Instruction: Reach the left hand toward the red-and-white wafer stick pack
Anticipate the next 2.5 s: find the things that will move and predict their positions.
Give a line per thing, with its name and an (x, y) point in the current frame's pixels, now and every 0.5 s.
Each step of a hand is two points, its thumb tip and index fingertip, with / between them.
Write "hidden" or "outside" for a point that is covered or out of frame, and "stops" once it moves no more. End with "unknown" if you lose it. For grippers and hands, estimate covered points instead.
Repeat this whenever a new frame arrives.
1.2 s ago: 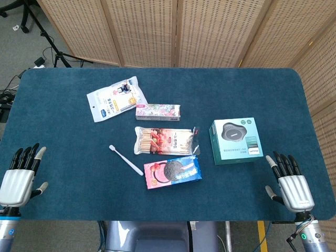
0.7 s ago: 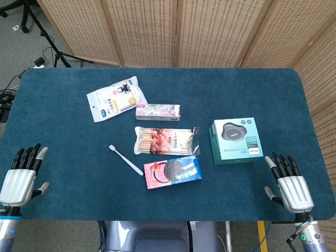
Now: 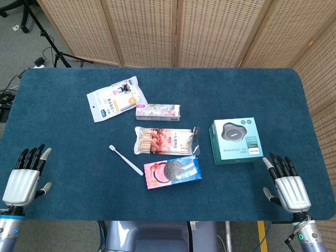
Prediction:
left robot hand: (50, 183)/(50, 149) (68, 162)/(74, 131) (100, 150)/(114, 121) (127, 149)/(146, 123) (143, 154)/(158, 132) (144, 154)/(156, 135)
right robot hand: (264, 188)/(264, 158) (262, 188)/(261, 159) (265, 187)/(266, 157) (269, 185)/(271, 155) (273, 183)/(276, 152) (276, 182)/(279, 151)

